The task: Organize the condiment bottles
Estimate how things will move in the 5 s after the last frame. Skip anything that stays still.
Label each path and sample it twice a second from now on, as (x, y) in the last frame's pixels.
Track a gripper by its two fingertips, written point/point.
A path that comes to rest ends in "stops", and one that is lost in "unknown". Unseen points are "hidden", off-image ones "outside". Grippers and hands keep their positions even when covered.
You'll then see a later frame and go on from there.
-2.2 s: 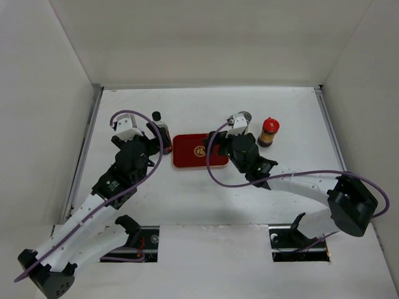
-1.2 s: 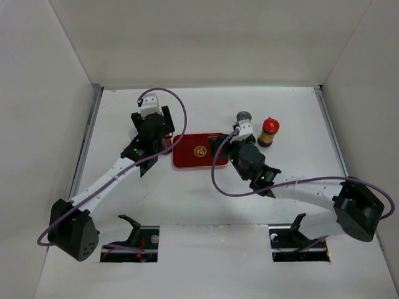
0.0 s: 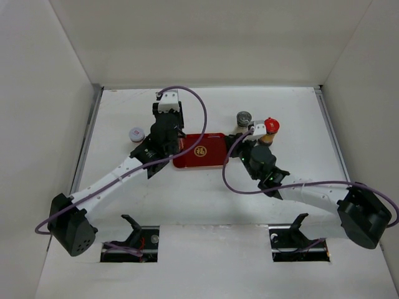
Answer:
small white bottle with black cap: hidden (244, 146) (244, 146) (244, 146) (244, 146) (242, 146) (216, 138) (206, 140) stops
white grinder with grey cap: (243, 125) (243, 125) (243, 125) (243, 125) (243, 125) (243, 125) (243, 125) (243, 125) (243, 125) (241, 126) (233, 131)
robot's left gripper: (166, 108)/(174, 107) (178, 111)/(186, 111) (172, 106)/(185, 105) (159, 112)/(182, 108) (150, 145)/(171, 140) (149, 160)/(168, 154) (145, 158)/(162, 150) (149, 157)/(165, 150) (150, 157)/(166, 150) (153, 156)/(170, 150) (156, 158)/(173, 153)
robot's right gripper: (224, 135)/(229, 135) (233, 131)/(238, 131) (229, 131)/(241, 131) (236, 128)/(254, 130) (237, 134)/(257, 136) (241, 138)/(255, 140) (214, 130)/(229, 129) (196, 132)/(209, 130) (200, 127)/(217, 126) (236, 113)/(256, 116) (237, 116)/(251, 117)

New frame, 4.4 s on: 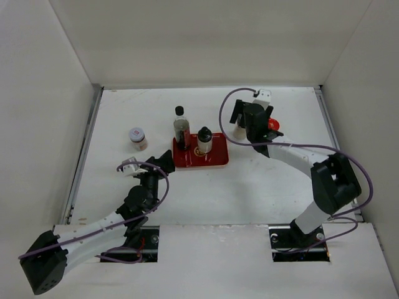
white grinder with grey cap: (243, 125) (235, 130) (227, 134) (220, 137) (218, 136) (216, 135) (216, 135) (216, 135) (216, 135) hidden hidden
robot's right gripper: (235, 112)/(255, 116) (237, 115)/(251, 117) (226, 122)/(241, 121) (212, 130)/(227, 129) (207, 127)/(221, 127) (207, 123)/(226, 123) (260, 112)/(281, 119) (261, 126)/(279, 132) (251, 136)/(267, 138) (212, 135)/(228, 133) (202, 143)/(218, 140)

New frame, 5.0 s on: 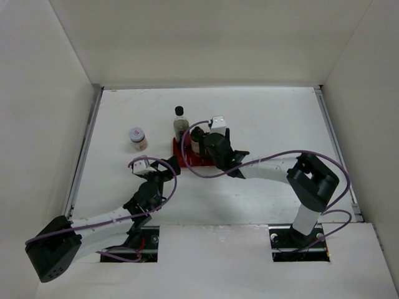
robot's left gripper: (157, 160)/(175, 154) (152, 161)/(170, 155) (128, 144)/(148, 132) (129, 136)/(147, 126) (126, 138)/(142, 129) (131, 140)/(143, 133) (152, 139)/(166, 135) (173, 147)/(188, 146) (178, 146)/(192, 145) (174, 141)/(197, 138) (149, 144)/(171, 137)
robot's right gripper: (202, 143)/(218, 140) (204, 133)/(225, 130) (229, 140)/(246, 140) (225, 140)/(245, 140) (229, 135)/(249, 137) (229, 135)/(249, 137) (230, 135)/(250, 137) (232, 134)/(252, 136) (232, 134)/(252, 137) (233, 134)/(253, 136) (242, 134)/(247, 135)

